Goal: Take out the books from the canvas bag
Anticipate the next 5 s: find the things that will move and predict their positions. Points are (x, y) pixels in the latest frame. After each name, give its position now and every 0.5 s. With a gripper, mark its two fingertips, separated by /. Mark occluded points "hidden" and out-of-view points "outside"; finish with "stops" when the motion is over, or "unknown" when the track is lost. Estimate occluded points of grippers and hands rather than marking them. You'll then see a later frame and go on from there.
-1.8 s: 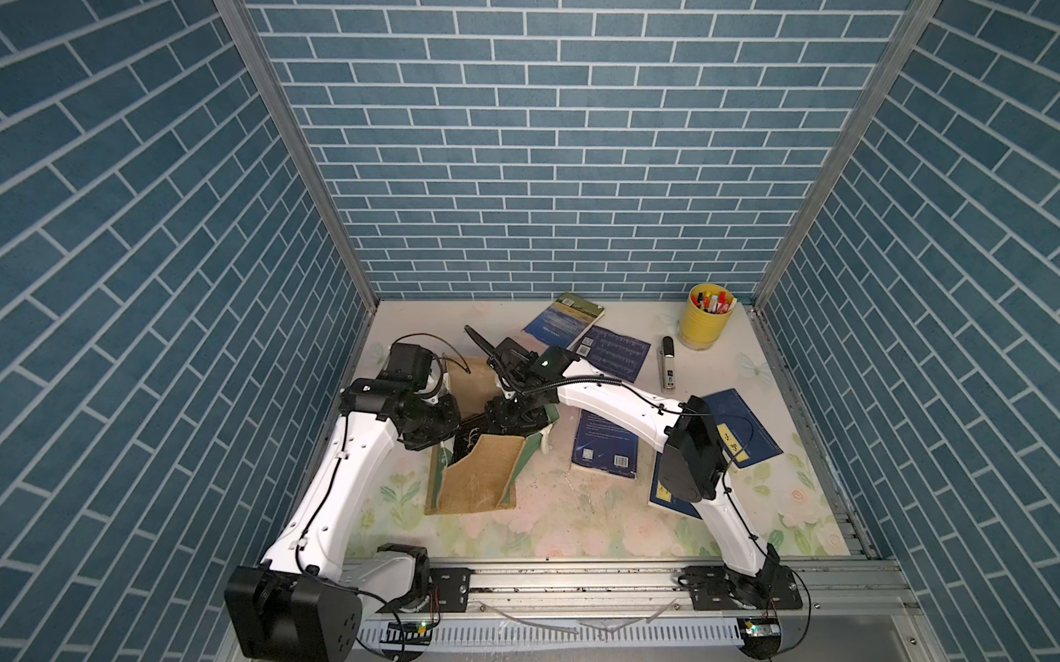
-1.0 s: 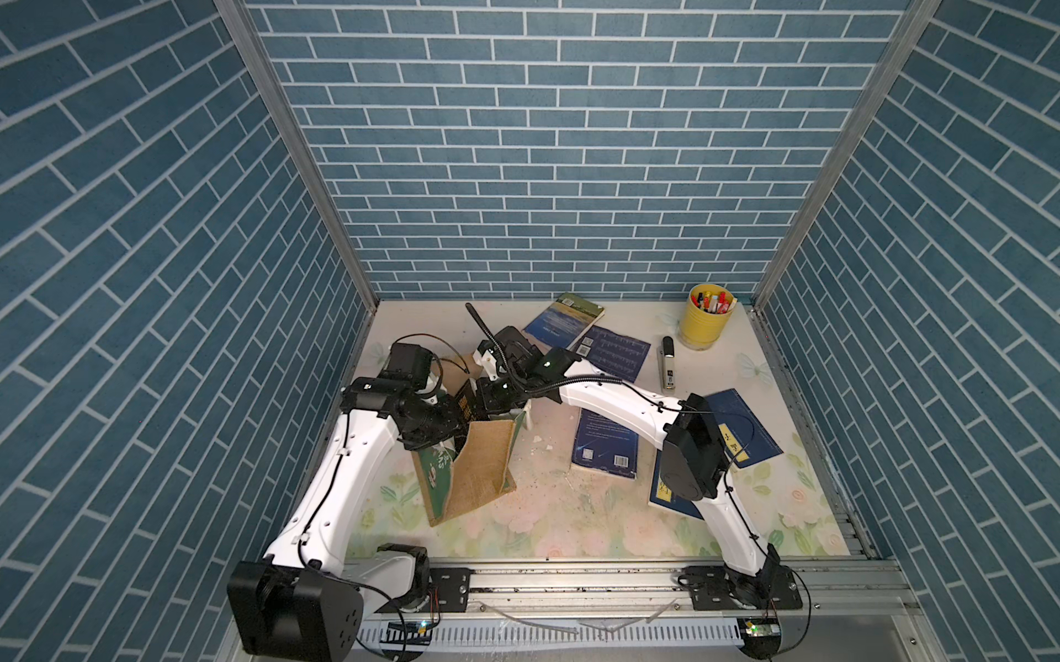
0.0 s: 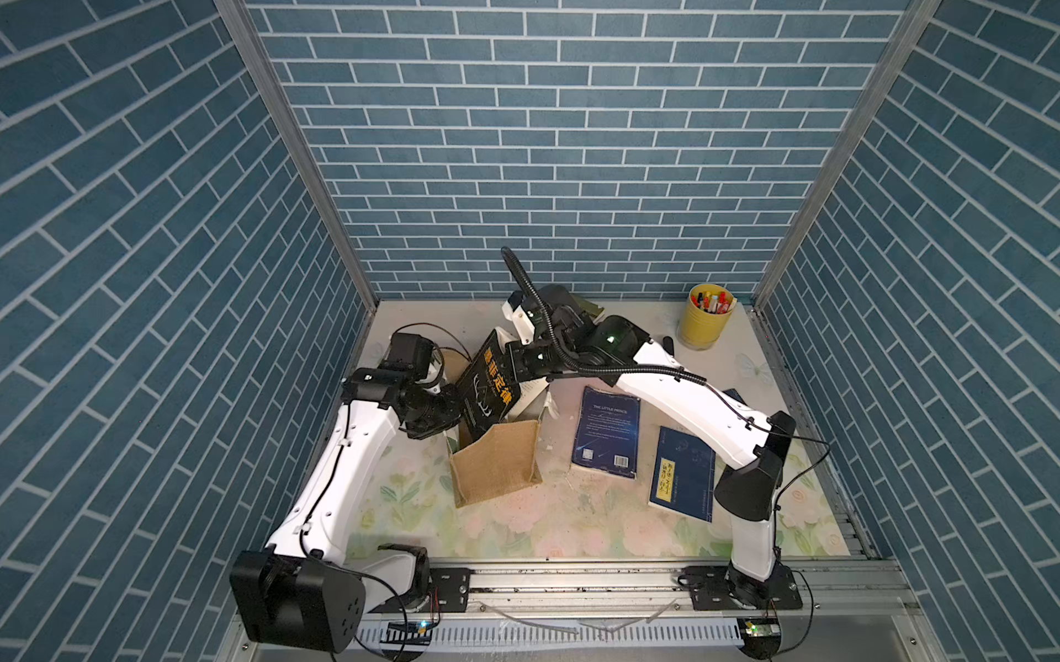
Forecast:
tan and green canvas bag: (494, 429) (497, 424) (497, 419) (496, 413) (485, 404) (468, 396) (461, 390) (456, 382) (446, 368) (456, 354) (465, 362)
black book with yellow title: (492, 387) (505, 339) (581, 317) (619, 330) (575, 349) (526, 323) (530, 340) (540, 364) (542, 369) (528, 389) (522, 389)
left gripper: (449, 430)/(455, 427) (451, 425)/(457, 422) (449, 422)/(456, 419) (448, 417)/(455, 414) (442, 406)/(449, 402) (430, 394)/(437, 390) (425, 388)/(431, 385) (420, 380)/(427, 377) (410, 368)/(417, 365) (414, 355)/(420, 352) (420, 351)/(427, 348)
right gripper: (505, 356)/(513, 371) (530, 319)/(540, 336) (600, 303)/(609, 318) (629, 312)/(637, 325) (581, 326)/(587, 338) (551, 313)/(556, 325) (551, 335)/(556, 347) (565, 358)/(569, 370) (574, 364)/(576, 377) (569, 375)/(572, 387) (574, 362)/(581, 375)

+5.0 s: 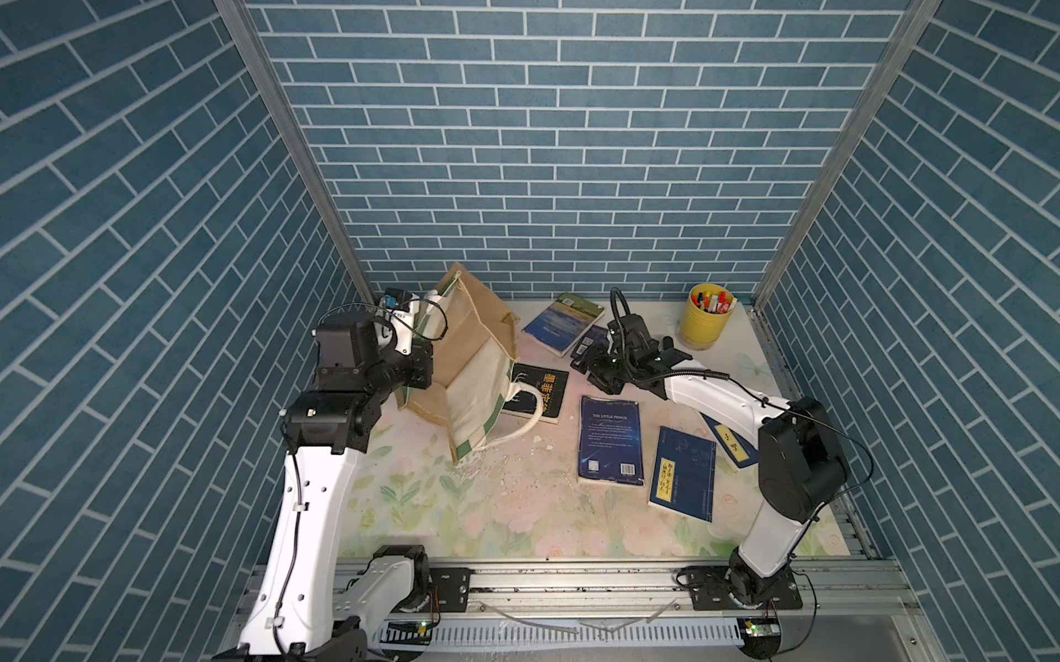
tan and green canvas bag: (465, 362) (455, 326) (426, 321) (409, 328) stops
left gripper: (421, 351)/(427, 348) (411, 325)/(417, 320) (388, 325)/(392, 320) (387, 332)/(388, 322) (409, 330)/(404, 313) (424, 328)/(415, 306) (427, 326)/(419, 303) (429, 334)/(422, 310) (433, 343)/(426, 318) (433, 348)/(426, 324) (432, 363)/(424, 336)
right gripper: (575, 361)/(581, 374) (569, 341)/(577, 354) (567, 334)/(576, 346) (570, 334)/(579, 345) (574, 334)/(582, 345) (578, 326)/(586, 337) (581, 306)/(588, 317) (554, 315)/(562, 327) (576, 312)/(582, 324) stops

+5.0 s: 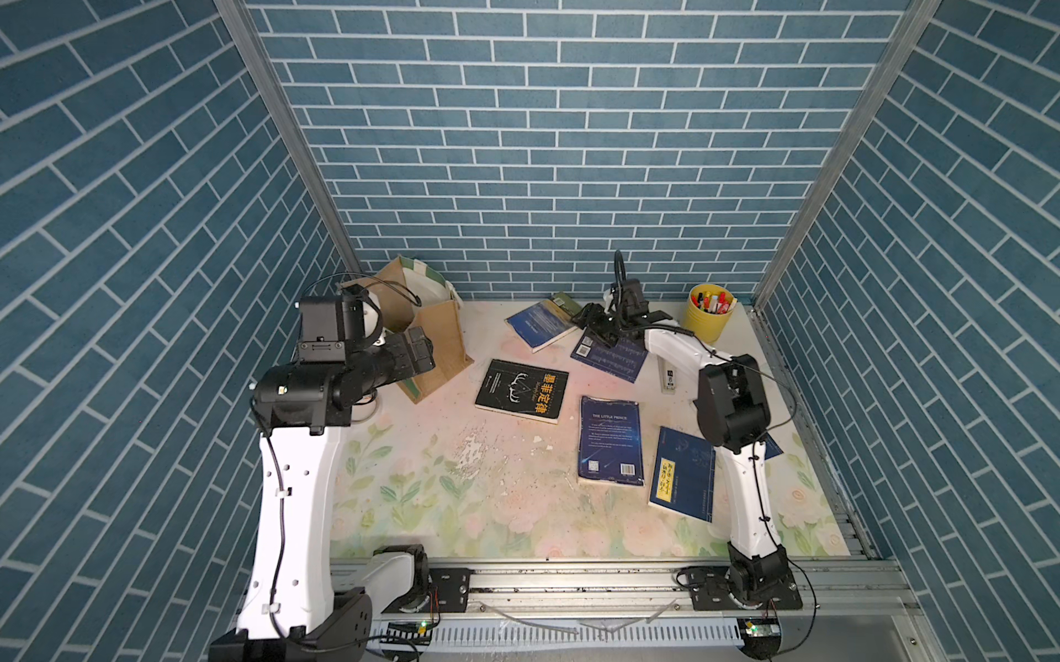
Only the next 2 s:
left gripper: (432, 364)/(424, 338) (451, 413)/(445, 387) (461, 430)/(459, 407) (459, 420)/(459, 400) (460, 416)/(460, 395)
right gripper: (575, 314)/(581, 326) (634, 353)/(634, 373) (680, 386)/(678, 408) (693, 403)/(693, 423) (710, 398)/(709, 416)

